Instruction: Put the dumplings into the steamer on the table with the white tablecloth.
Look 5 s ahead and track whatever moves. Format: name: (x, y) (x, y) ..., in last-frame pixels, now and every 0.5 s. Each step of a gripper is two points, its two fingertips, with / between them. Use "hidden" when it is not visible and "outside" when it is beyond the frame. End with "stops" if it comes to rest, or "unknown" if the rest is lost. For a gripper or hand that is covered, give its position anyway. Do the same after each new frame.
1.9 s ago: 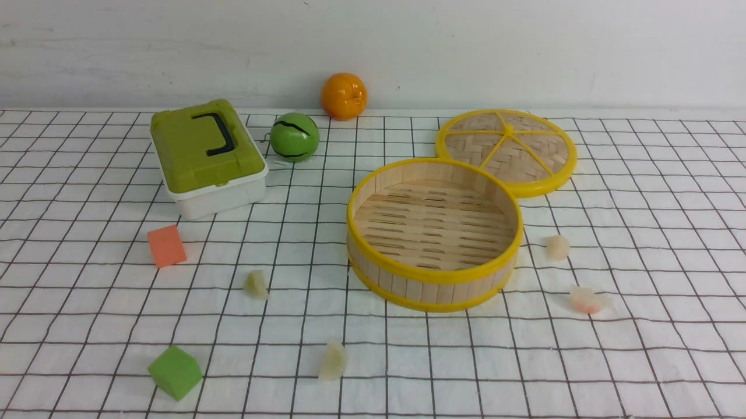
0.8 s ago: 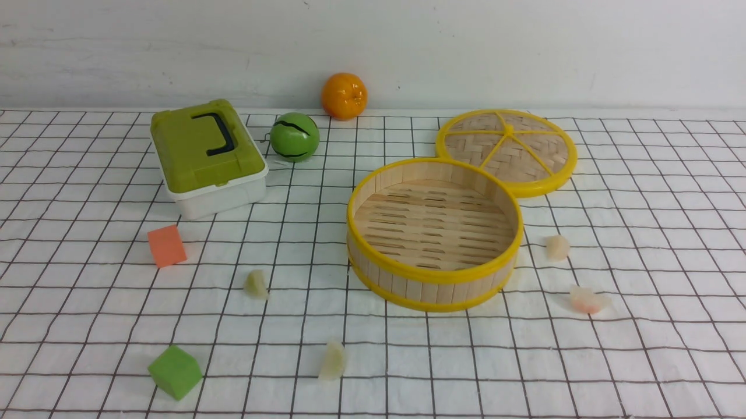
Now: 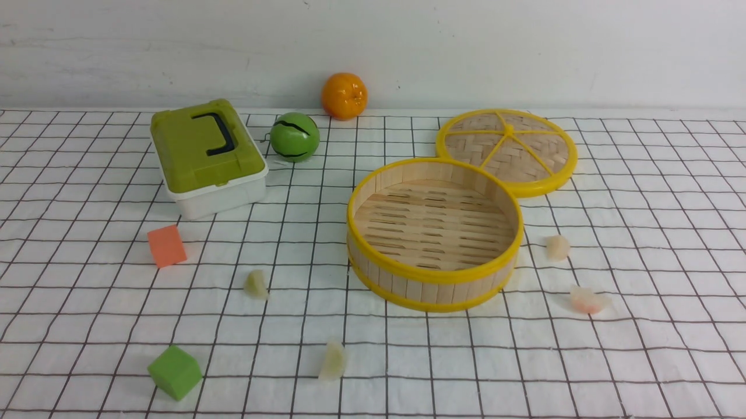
pale green dumpling: (332, 361) (332, 361) (332, 361) (332, 361) (332, 361) (332, 361) hidden (401, 225) (403, 215) stops
robot's left gripper: outside outside (37, 211)/(37, 211) (230, 295)/(230, 295) (312, 340)/(339, 344) (330, 358)/(344, 363) (398, 200)/(413, 201) (398, 224)/(412, 225) (372, 180)/(406, 183) (225, 219)/(260, 219) (246, 277)/(275, 273)
robot's right gripper: outside outside outside (714, 385)/(716, 385) (701, 376)/(704, 375) (698, 373)/(702, 372) (698, 368)/(703, 366) (697, 367)/(703, 365) (696, 367)/(704, 365) (691, 367)/(700, 365) (690, 367)/(701, 364)

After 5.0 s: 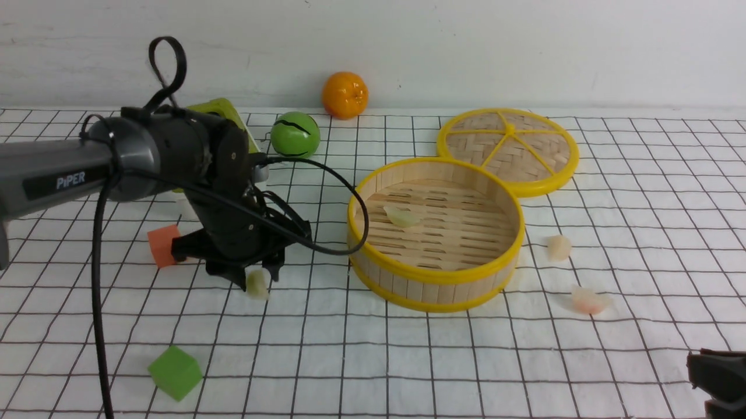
pale green dumpling: (256, 284) (325, 243) (394, 201) (424, 211) (433, 212) hidden hidden (438, 221) stops
pink dumpling: (589, 301) (589, 301) (589, 301) (589, 301) (589, 301) (589, 301) (589, 301) (589, 301) (589, 301) hidden (598, 313)
robot's left gripper: (246, 277)/(275, 273) (245, 282)/(261, 281) (385, 188)/(403, 188) (421, 212)/(436, 210) (414, 228)/(429, 227) (434, 223)/(449, 223) (431, 217)/(445, 218) (427, 154)/(460, 155) outside (125, 334)/(125, 334) outside
robot's right gripper: (690, 367)/(701, 364) (689, 367)/(702, 364) (689, 361)/(703, 358) (688, 362)/(703, 359) (688, 363)/(704, 359) (687, 364)/(704, 360) (686, 364)/(705, 360) (675, 394)/(707, 385) (602, 294)/(645, 283) (580, 307)/(607, 283) (573, 312)/(584, 302)

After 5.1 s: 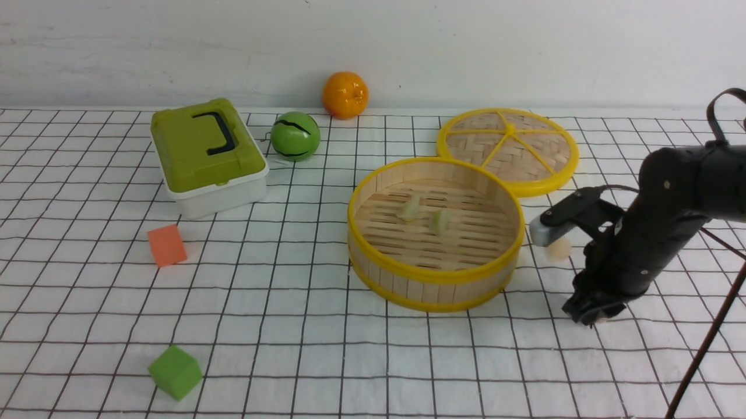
pink dumpling: (598, 313) hidden hidden hidden (369, 237) stops
cream dumpling: (558, 247) (558, 247) (558, 247) (558, 247) (558, 247) (554, 230) (547, 201) (521, 189) (417, 242) stops
robot's right gripper: (578, 315)/(589, 306) (411, 185)/(425, 187) (391, 222)/(404, 224) (384, 220)/(415, 223) (507, 170)/(531, 164) (561, 242)/(590, 244) (549, 245)/(563, 246) (490, 169)/(505, 168) (412, 231)/(425, 230) (407, 210)/(438, 206) outside

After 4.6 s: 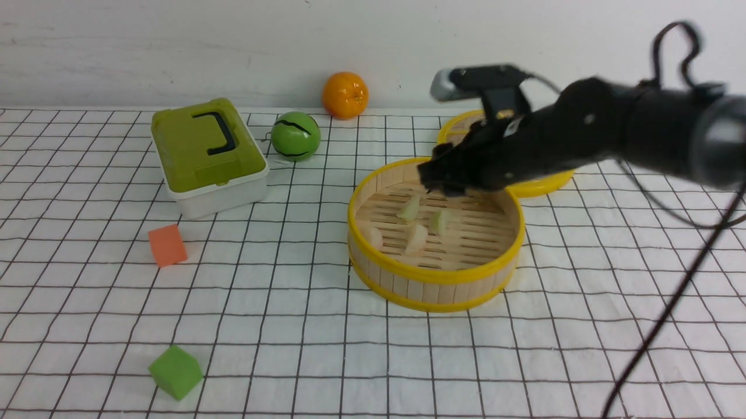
robot's right gripper: (425, 180)/(457, 175) outside outside outside outside outside stops

